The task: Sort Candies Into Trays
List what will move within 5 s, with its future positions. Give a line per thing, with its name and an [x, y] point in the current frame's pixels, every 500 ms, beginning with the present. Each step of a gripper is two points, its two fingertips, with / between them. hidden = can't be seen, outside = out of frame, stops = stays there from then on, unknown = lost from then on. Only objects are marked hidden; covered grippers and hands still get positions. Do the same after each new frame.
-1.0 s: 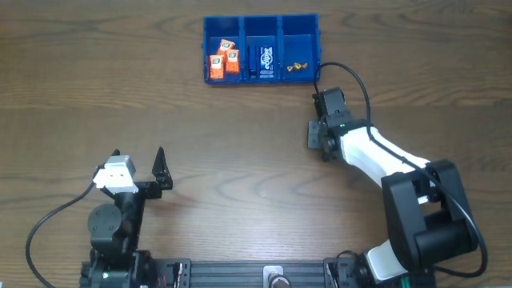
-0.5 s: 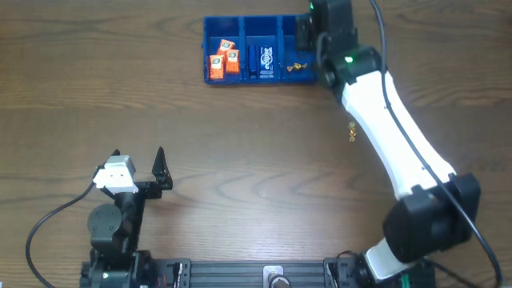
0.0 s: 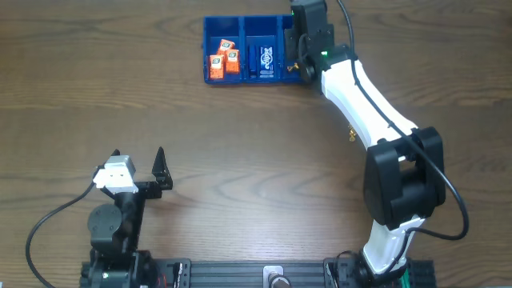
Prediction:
gold-wrapped candy: [352, 132] hidden hidden hidden hidden hidden hidden [317, 20] hidden hidden [289, 57]
robot's right gripper: [302, 32]/[307, 31] [296, 48]/[323, 44] [338, 123]/[365, 124] [339, 132]/[363, 135] [346, 128]/[367, 132] [349, 130]/[362, 132] [347, 130]/[352, 131] [314, 26]/[320, 25] [301, 34]/[306, 33] [280, 33]/[317, 29] [332, 71]/[381, 67]

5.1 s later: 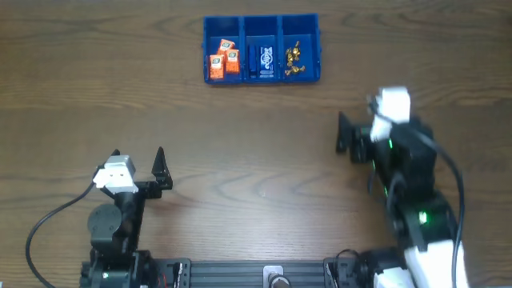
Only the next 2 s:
robot's right gripper: [341, 114]/[386, 110] [351, 150]/[393, 147] [337, 152]/[379, 143] stops

